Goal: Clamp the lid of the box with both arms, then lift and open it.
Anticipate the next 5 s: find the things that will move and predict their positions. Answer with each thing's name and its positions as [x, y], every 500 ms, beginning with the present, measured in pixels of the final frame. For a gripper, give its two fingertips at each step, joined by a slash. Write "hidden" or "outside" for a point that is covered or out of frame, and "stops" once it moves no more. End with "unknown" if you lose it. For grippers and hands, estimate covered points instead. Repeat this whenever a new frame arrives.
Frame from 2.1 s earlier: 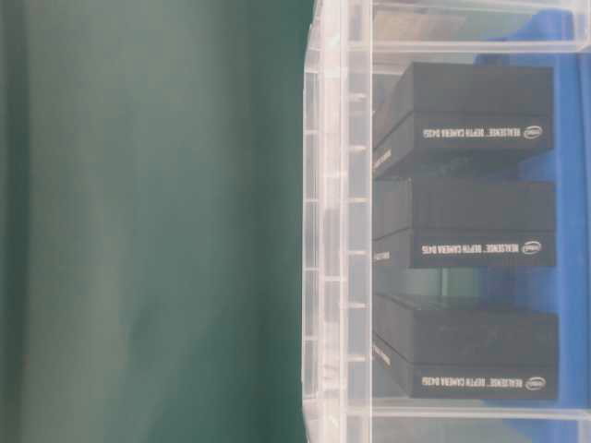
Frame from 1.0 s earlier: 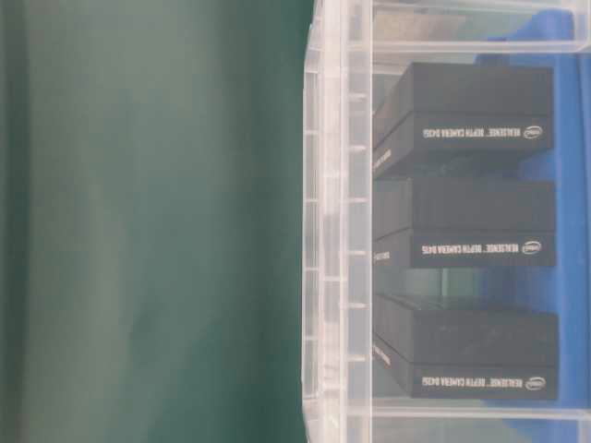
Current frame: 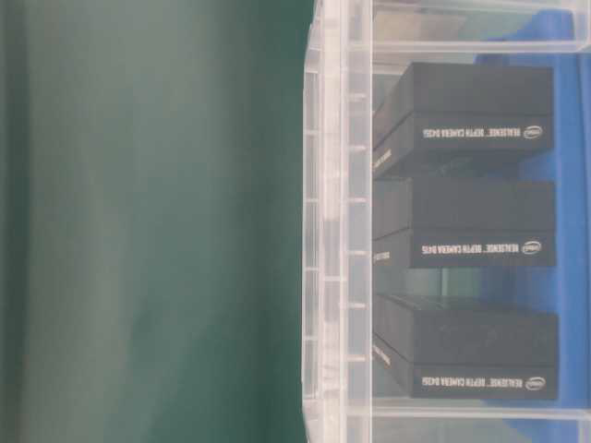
clear plastic lid: [325, 220] [325, 220] [325, 220] [325, 220] [325, 220] [325, 220] [325, 220] [319, 224] [300, 231] [279, 231] [258, 227]
right gripper: outside outside outside outside outside [358, 5]/[358, 0] [358, 5]/[358, 0] [355, 8]/[355, 0] [349, 13]/[345, 0] [330, 11]/[326, 0] [304, 6]/[300, 0]

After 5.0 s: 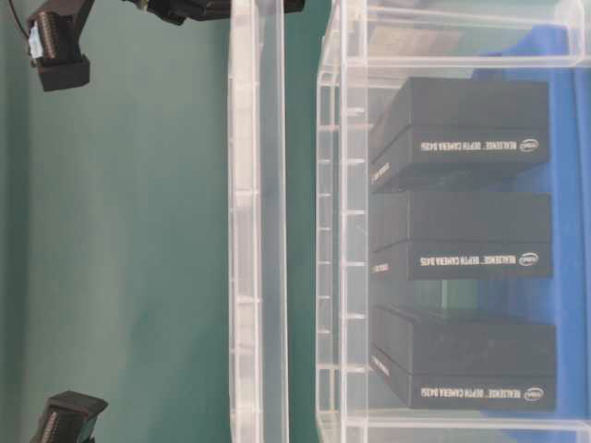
clear plastic lid: [258, 227] [248, 223] [240, 221] [237, 221] [265, 221] [334, 221] [460, 221] [511, 221] [526, 226] [517, 226] [526, 231]
right gripper: [304, 6]/[300, 0] [285, 0]/[279, 0] outside outside outside outside outside outside outside outside outside

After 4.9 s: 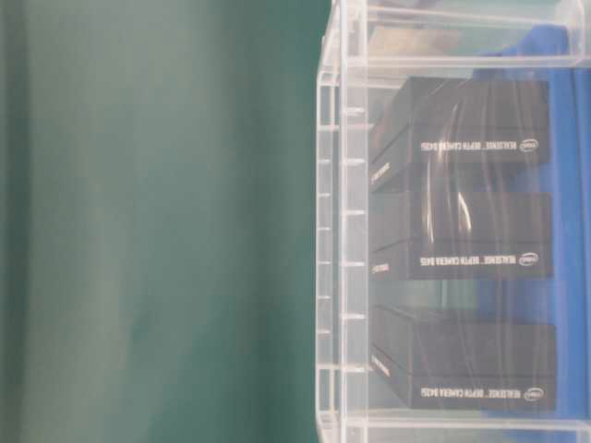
left gripper: outside outside outside outside outside outside [83, 387]/[92, 395] [54, 402]/[64, 408] [60, 411]/[71, 417] [48, 424]/[59, 431] [40, 432]/[52, 439]
right gripper: outside outside outside outside outside outside [61, 48]/[74, 40] [78, 55]/[90, 48] [88, 50]/[101, 44] [88, 51]/[101, 45] [84, 51]/[97, 44]

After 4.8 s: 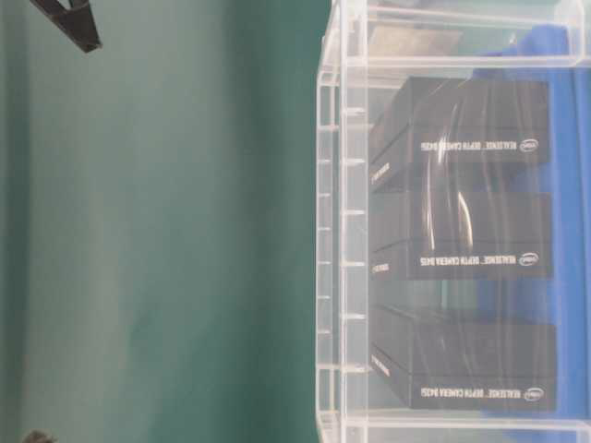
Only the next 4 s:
right gripper: [88, 52]/[101, 45] [78, 49]/[92, 42] [79, 48]/[94, 40] [82, 48]/[96, 40] [85, 47]/[99, 40] [90, 48]/[105, 40] [98, 49]/[111, 41] [101, 48]/[115, 40] [104, 48]/[118, 40]

